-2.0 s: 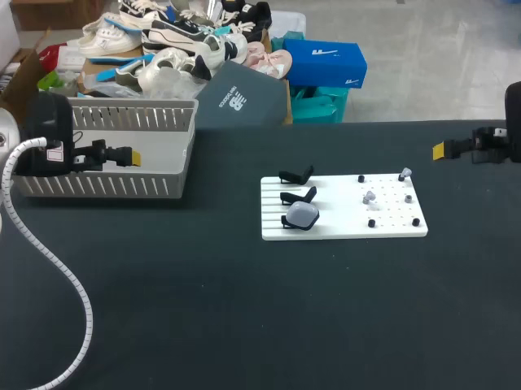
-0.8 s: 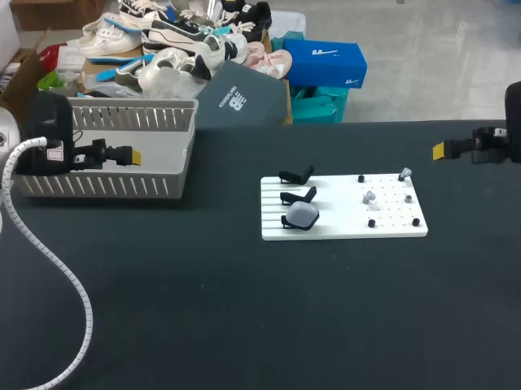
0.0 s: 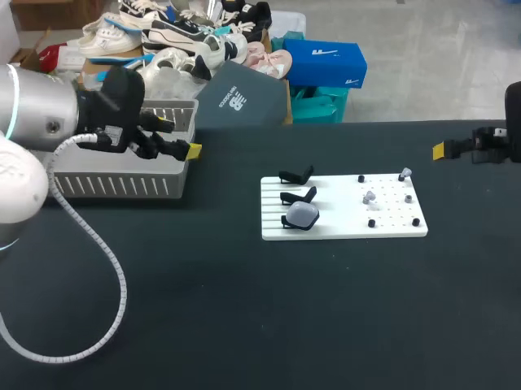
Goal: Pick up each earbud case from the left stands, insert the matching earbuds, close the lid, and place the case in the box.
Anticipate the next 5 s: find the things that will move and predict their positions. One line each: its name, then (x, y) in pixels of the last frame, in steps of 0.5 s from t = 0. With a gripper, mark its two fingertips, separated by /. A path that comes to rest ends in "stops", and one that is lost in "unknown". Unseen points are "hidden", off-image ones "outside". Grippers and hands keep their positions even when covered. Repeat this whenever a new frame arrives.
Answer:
robot's left gripper: (173, 130)/(199, 152) (218, 162)/(221, 200) (256, 175)/(250, 213) (271, 184)/(265, 222) (284, 190)/(277, 229) (293, 190)/(292, 225) (292, 197)/(293, 230) (293, 201)/(294, 234) (294, 207)/(295, 231) (297, 212)/(297, 228) (297, 213)/(298, 226)

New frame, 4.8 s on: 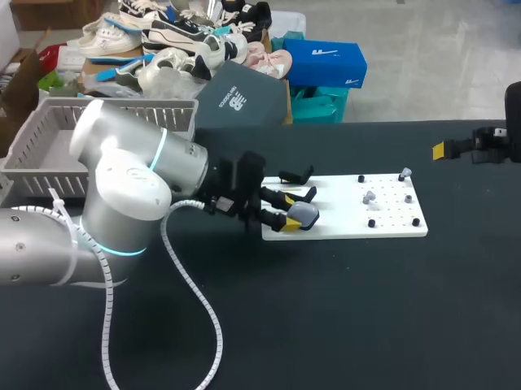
lavender earbud case: (302, 214) (302, 214) (303, 214) (297, 202) (292, 190) (284, 172) (300, 153) (315, 145) (332, 149) (346, 153) (349, 158)
robot's left gripper: (297, 212)/(298, 227) (297, 213)/(298, 225) (296, 214)/(297, 224) (296, 212)/(297, 222) (289, 198)/(290, 207) (279, 176)/(281, 185) (295, 155)/(298, 164) (309, 147)/(312, 156) (333, 148)/(336, 157) (339, 153)/(342, 164) (341, 159)/(344, 170)
robot's right gripper: (437, 155)/(472, 158) (437, 155)/(472, 158) (437, 155)/(472, 158) (437, 155)/(472, 158) (437, 155)/(472, 158) (437, 155)/(472, 158) (431, 160)/(466, 160) (394, 167)/(428, 161) (371, 172)/(402, 164) (364, 168)/(393, 160) (363, 168)/(392, 160)

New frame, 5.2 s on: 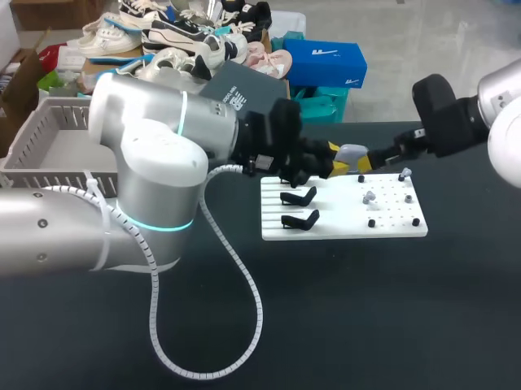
lavender earbud case: (351, 158) (353, 160) (348, 165) (336, 161) (328, 163) stops
robot's left gripper: (344, 158)/(347, 168) (346, 162)/(349, 173) (341, 168)/(343, 179) (329, 164)/(330, 177) (324, 167)/(325, 180) stops
robot's right gripper: (362, 167)/(390, 159) (361, 166)/(389, 158) (369, 157)/(398, 149) (404, 168)/(436, 158) (417, 171)/(452, 162) (421, 175)/(456, 167) (429, 175)/(466, 160) (409, 175)/(442, 150) (397, 182)/(426, 158) (399, 184)/(423, 164) (402, 182)/(419, 168)

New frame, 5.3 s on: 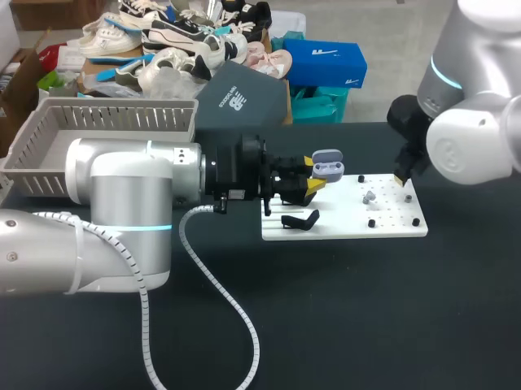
robot's right gripper: (402, 182)/(416, 171) (402, 180)/(414, 172) (402, 183)/(413, 176) (403, 180)/(414, 173) (405, 178)/(410, 174) (406, 177)/(411, 174) (407, 172)/(412, 169) (408, 173)/(414, 170) (413, 177)/(419, 174) (441, 187)/(449, 187) (418, 201)/(427, 203)

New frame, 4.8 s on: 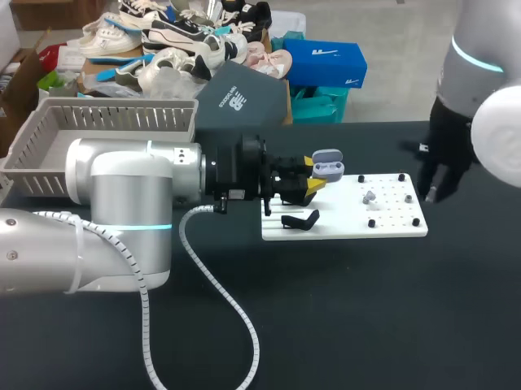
lavender earbud: (431, 194) (404, 184) (376, 174) (349, 164) (341, 160) (335, 157) stops
robot's right gripper: (428, 197)/(437, 199) (401, 196)/(409, 201) (370, 174)/(376, 180) (352, 164)/(358, 170) (338, 157)/(345, 162) (333, 156)/(340, 161) (334, 161)/(341, 165) stops

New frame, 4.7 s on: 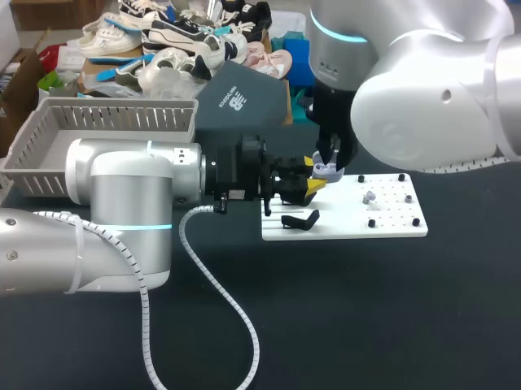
robot's right gripper: (333, 164)/(340, 168) (332, 164)/(340, 168) (331, 165)/(338, 169) (328, 165)/(338, 171) (329, 168)/(338, 173) (332, 168)/(340, 173) (331, 167)/(339, 172) (323, 163)/(340, 172) (342, 187)/(360, 194) (381, 207)/(399, 215) (384, 205)/(400, 213)

